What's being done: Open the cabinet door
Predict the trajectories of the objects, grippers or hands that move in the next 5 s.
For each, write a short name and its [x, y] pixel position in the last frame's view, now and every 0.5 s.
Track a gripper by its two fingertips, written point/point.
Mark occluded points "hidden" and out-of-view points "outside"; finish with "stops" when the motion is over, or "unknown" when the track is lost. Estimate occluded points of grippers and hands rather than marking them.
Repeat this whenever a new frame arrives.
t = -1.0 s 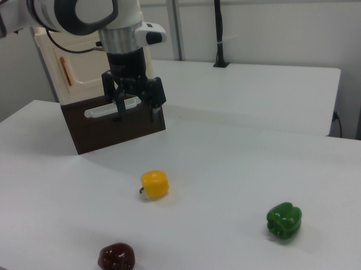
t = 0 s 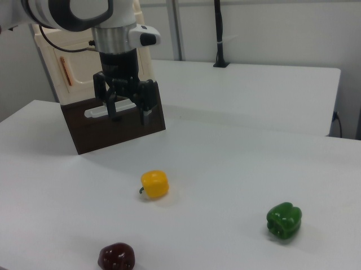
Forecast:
gripper: [144, 123]/[114, 117] [144, 124]/[114, 117] [135, 125]/[109, 119] [122, 115]/[101, 110] [104, 90]/[82, 89] [76, 76]/[61, 77] [66, 70]/[52, 72] [69, 69]/[56, 72] [75, 70]/[66, 73] stops

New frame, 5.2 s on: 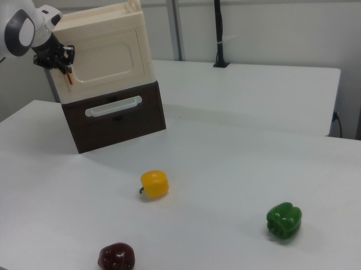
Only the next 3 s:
cream cabinet door with orange handle: [102, 61] [102, 61] [114, 63] [127, 65] [140, 67] [149, 65] [157, 63]
gripper: [71, 71]/[66, 72] [70, 71]/[66, 72] [74, 78]/[70, 79] [106, 90]/[95, 91] [138, 106]/[110, 102] [146, 116]/[120, 109] [152, 118]/[126, 110]

